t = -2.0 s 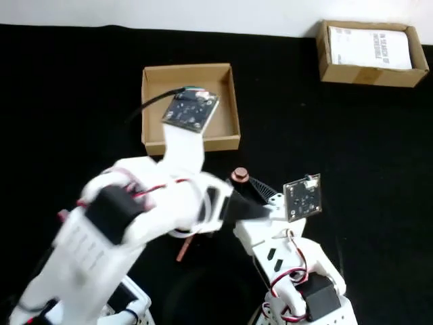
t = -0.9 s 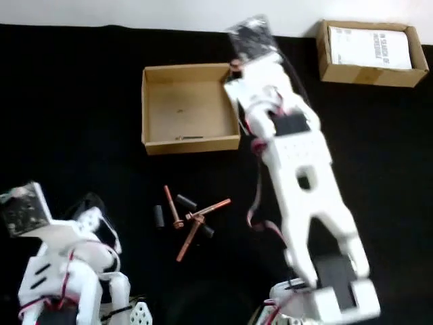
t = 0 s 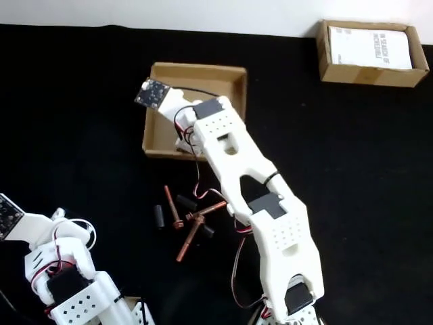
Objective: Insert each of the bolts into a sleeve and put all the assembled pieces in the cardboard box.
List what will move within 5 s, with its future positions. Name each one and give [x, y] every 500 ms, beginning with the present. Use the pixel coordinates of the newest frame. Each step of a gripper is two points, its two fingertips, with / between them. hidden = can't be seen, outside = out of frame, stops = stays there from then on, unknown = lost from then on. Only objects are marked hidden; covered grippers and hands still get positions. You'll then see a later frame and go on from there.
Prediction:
open shallow cardboard box: [195, 111] [201, 116] stops
black sleeve: [187, 202] hidden hidden hidden hidden hidden hidden hidden [316, 202] [353, 230] [357, 231]
left gripper: [62, 213]/[69, 213] [62, 213]/[69, 213] [62, 213]/[69, 213] [62, 213]/[69, 213] [62, 213]/[69, 213] [62, 213]/[69, 213] [66, 212]/[73, 213] [79, 214]/[85, 215] [93, 216]/[99, 218] [134, 210]/[142, 221] [178, 214]/[190, 234]
right gripper: [206, 137]/[221, 130] [199, 164]/[217, 153] [189, 192]/[208, 179] [188, 203]/[204, 191] [180, 204]/[193, 193] [183, 200]/[192, 193] [189, 162]/[200, 155] [245, 182]/[262, 179] [300, 202]/[323, 204] [339, 223]/[359, 231] [344, 224]/[363, 233]

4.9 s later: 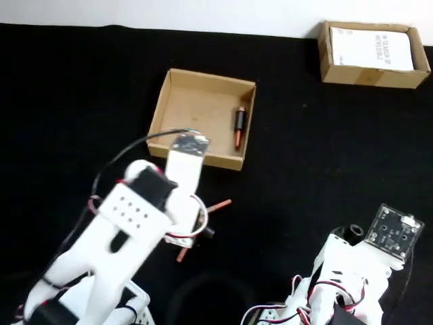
black sleeve: [354, 234] [365, 223] [370, 213] [370, 213] [370, 212] [369, 212] [361, 207] [320, 206] [270, 199] [261, 179] hidden
copper bolt: [190, 238] [190, 238] [190, 238] [188, 230] [190, 217] [192, 204] hidden [212, 190] [207, 162] [222, 137] [259, 145]
copper bolt: [208, 209] [208, 209] [208, 209] [207, 190] [206, 183] [206, 183] hidden [206, 183] [206, 183] [206, 183] hidden
black sleeve: [206, 230] hidden hidden hidden hidden [192, 200] [192, 200] hidden hidden [192, 200] hidden
copper bolt: hidden hidden [174, 207] hidden [156, 215] [156, 215] [156, 215] hidden hidden [156, 215] [156, 215]
left gripper: [175, 214]/[185, 234] [187, 214]/[204, 234] [179, 217]/[199, 232] [183, 215]/[197, 222] [188, 204]/[198, 208] [190, 192]/[200, 196] [201, 177]/[210, 180] [208, 177]/[219, 180] [201, 158]/[213, 161] [215, 132]/[228, 134] [253, 139]/[265, 142]
right gripper: [340, 227]/[360, 236] [354, 217]/[372, 225] [359, 207]/[377, 215] [359, 207]/[377, 215] [359, 206]/[376, 214] [359, 206]/[376, 214] [349, 200]/[368, 208] [308, 202]/[328, 206] [258, 198]/[278, 195] [249, 176]/[268, 174] [249, 176]/[268, 173]

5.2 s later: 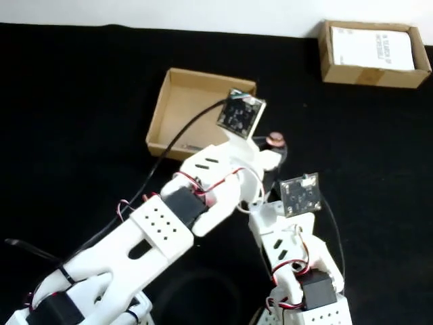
copper bolt: [273, 148] [270, 141] [267, 135] [267, 133] [268, 133] [265, 136] [265, 138] [263, 142] [264, 149] [264, 124] [265, 117]
left gripper: [269, 142]/[280, 145] [265, 134]/[277, 138] [262, 127]/[274, 131] [262, 125]/[274, 128] [263, 125]/[275, 128] [260, 131]/[272, 133] [259, 137]/[271, 139] [257, 136]/[270, 138] [259, 142]/[271, 144] [259, 116]/[272, 119] [258, 109]/[272, 111]

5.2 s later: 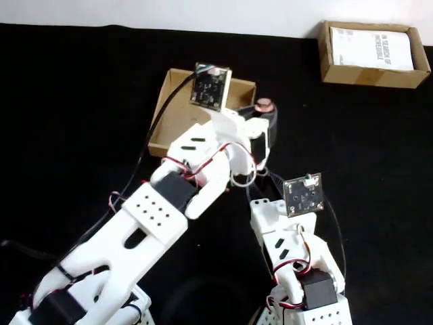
copper bolt: [265, 116] [262, 122] [264, 130] [263, 137] [264, 140] [264, 157] [264, 169] hidden hidden hidden hidden
left gripper: [258, 108]/[272, 111] [256, 114]/[270, 116] [258, 122]/[271, 125] [257, 130]/[270, 133] [257, 132]/[270, 135] [261, 146]/[291, 158] [256, 152]/[301, 170] [215, 148]/[258, 161] [138, 153]/[165, 160] [60, 159]/[72, 160] [40, 180]/[47, 179]
right gripper: [250, 174]/[269, 173] [250, 174]/[269, 173] [250, 174]/[269, 173] [250, 174]/[269, 173] [250, 174]/[269, 173] [250, 174]/[269, 173] [250, 174]/[269, 173] [245, 165]/[263, 163] [232, 143]/[248, 139] [220, 121]/[233, 116] [212, 125]/[225, 118]

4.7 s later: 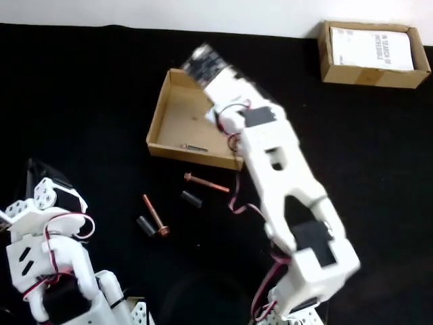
black sleeve: [192, 200] [192, 200] [192, 200] hidden hidden hidden hidden hidden [290, 177] [292, 172] [290, 171]
left gripper: [29, 161]/[35, 159] [47, 193]/[55, 193] [65, 211]/[72, 212] [68, 213]/[74, 214] [68, 213]/[74, 214] [68, 213]/[74, 214] [68, 213]/[74, 214] [92, 199]/[101, 203] [154, 168]/[173, 180] [177, 169]/[194, 178] [185, 169]/[202, 162]
right gripper: [215, 112]/[227, 106] [210, 134]/[224, 127] [206, 152]/[225, 141] [199, 196]/[216, 185] [196, 196]/[209, 186] [192, 196]/[203, 188] [191, 181]/[201, 173] [229, 175]/[240, 169] [283, 177]/[297, 176] [285, 171]/[299, 171] [283, 171]/[297, 170]

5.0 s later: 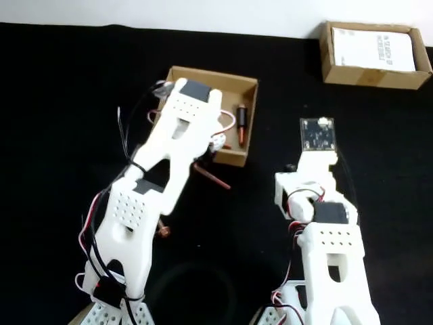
copper bolt: [210, 142] [213, 137] [212, 134] [211, 132] [210, 130] [210, 129] hidden hidden [210, 129] hidden hidden
copper bolt: [210, 175] [210, 175] [210, 175] [202, 176] [187, 175] [195, 158] [224, 123] [240, 106] [201, 160] [235, 111] [254, 130]
black sleeve: [290, 171] [290, 171] [289, 171] [288, 170] [288, 169] [284, 166] [273, 162] [264, 160] [262, 162] [254, 165] [254, 165]
left gripper: [185, 169]/[202, 162] [191, 172]/[205, 164] [192, 172]/[203, 164] [186, 170]/[195, 163] [174, 166]/[183, 161] [183, 147]/[193, 144] [214, 108]/[228, 109] [229, 87]/[247, 93] [181, 140]/[208, 150] [221, 95]/[239, 100] [245, 118]/[260, 122]
right gripper: [283, 171]/[297, 170] [283, 171]/[297, 170] [282, 170]/[296, 170] [281, 170]/[295, 169] [281, 168]/[295, 168] [276, 165]/[291, 165] [263, 161]/[281, 160] [253, 158]/[272, 157] [252, 160]/[271, 159] [244, 162]/[262, 161] [242, 163]/[260, 162]

